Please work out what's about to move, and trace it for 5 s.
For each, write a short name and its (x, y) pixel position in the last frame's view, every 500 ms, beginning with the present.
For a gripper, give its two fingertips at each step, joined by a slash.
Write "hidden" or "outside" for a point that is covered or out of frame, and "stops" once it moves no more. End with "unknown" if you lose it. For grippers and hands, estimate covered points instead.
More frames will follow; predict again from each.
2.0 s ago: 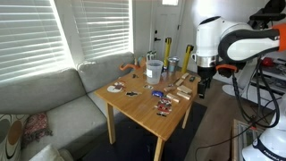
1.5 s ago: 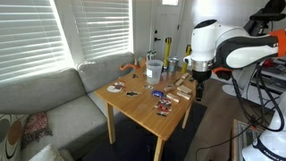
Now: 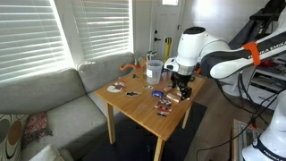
wooden block: (173, 98) (173, 98) (173, 98) (173, 98) (172, 98) (173, 98) (174, 98) (173, 100) (169, 99) (166, 99) (165, 99)
gripper: (174, 88)/(182, 99) (171, 92)/(180, 102) (170, 93)/(180, 102) (168, 92)/(179, 101) (167, 94)/(178, 103) (167, 95)/(177, 102) (171, 95)/(178, 103) (174, 94)/(175, 102) (174, 93)/(169, 100) (170, 95)/(162, 101) (169, 93)/(159, 99)

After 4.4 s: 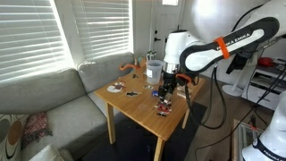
gripper: (170, 95)/(162, 101) (169, 94)/(159, 100) (173, 88)/(166, 96) (181, 86)/(182, 96) (181, 87)/(188, 96) (177, 88)/(189, 96) (175, 92)/(190, 97) (175, 93)/(190, 97) (177, 93)/(192, 97) stops

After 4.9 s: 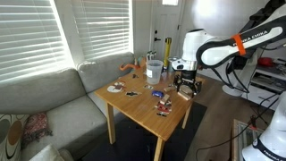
wooden block: (184, 95) (184, 95) (184, 95) (184, 95) (184, 95) (184, 95) (184, 95) (183, 97) (181, 98) (177, 99) (175, 101)
gripper: (179, 91)/(192, 97) (181, 90)/(193, 96) (181, 90)/(193, 97) (180, 90)/(191, 97) (179, 90)/(191, 97) (179, 92)/(190, 99) (180, 93)/(188, 100) (180, 94)/(185, 102) (180, 95)/(180, 104) (178, 96)/(176, 104) (177, 97)/(173, 105)

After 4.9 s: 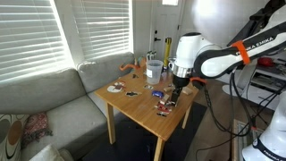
gripper: (177, 97)/(173, 105) (176, 98)/(171, 105) (176, 99)/(171, 106) (175, 99)/(170, 106) (176, 90)/(171, 98) (181, 82)/(182, 91) (182, 83)/(189, 92) (181, 85)/(190, 93) (180, 85)/(190, 93) stops

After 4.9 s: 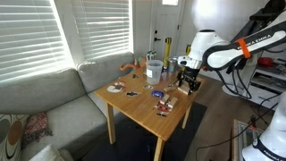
wooden block: (183, 90) (180, 88) (179, 88) stops
gripper: (180, 87)/(189, 94) (181, 89)/(185, 92) (179, 85)/(187, 92) (179, 83)/(189, 91) (181, 84)/(192, 92) (182, 84)/(192, 92) stops

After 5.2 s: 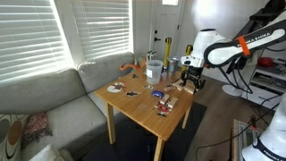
wooden block: (189, 90) (191, 87) (185, 90) (177, 96) (173, 98) (170, 99) (169, 100) stops
gripper: (184, 86)/(194, 92) (186, 84)/(197, 89) (179, 87)/(193, 93) (170, 93)/(184, 99) (166, 95)/(179, 100) (164, 96)/(177, 101) (162, 97)/(175, 102) (160, 96)/(175, 101) (164, 84)/(178, 90) (168, 81)/(181, 88) (171, 80)/(183, 87)

